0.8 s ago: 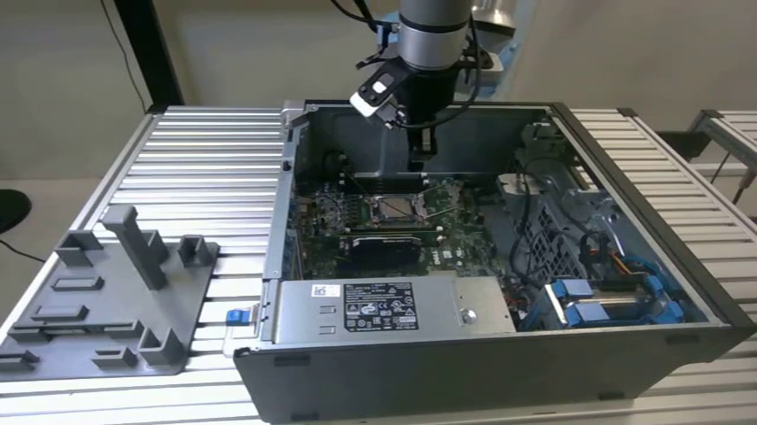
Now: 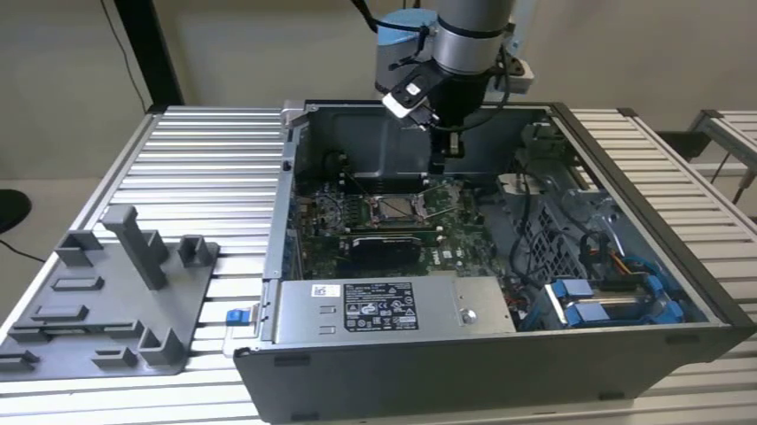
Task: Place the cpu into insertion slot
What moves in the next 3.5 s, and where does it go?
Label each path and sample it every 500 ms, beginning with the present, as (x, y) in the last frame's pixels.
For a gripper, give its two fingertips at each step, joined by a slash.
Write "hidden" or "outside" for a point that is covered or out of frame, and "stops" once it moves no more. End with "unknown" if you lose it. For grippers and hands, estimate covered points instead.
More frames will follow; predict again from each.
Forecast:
gripper: (434, 173)/(434, 173) (445, 178)/(445, 178) (457, 181)/(457, 181) (471, 183)/(471, 183) (484, 184)/(484, 184) (487, 186)/(487, 186) (479, 185)/(479, 185) (479, 185)/(479, 185)

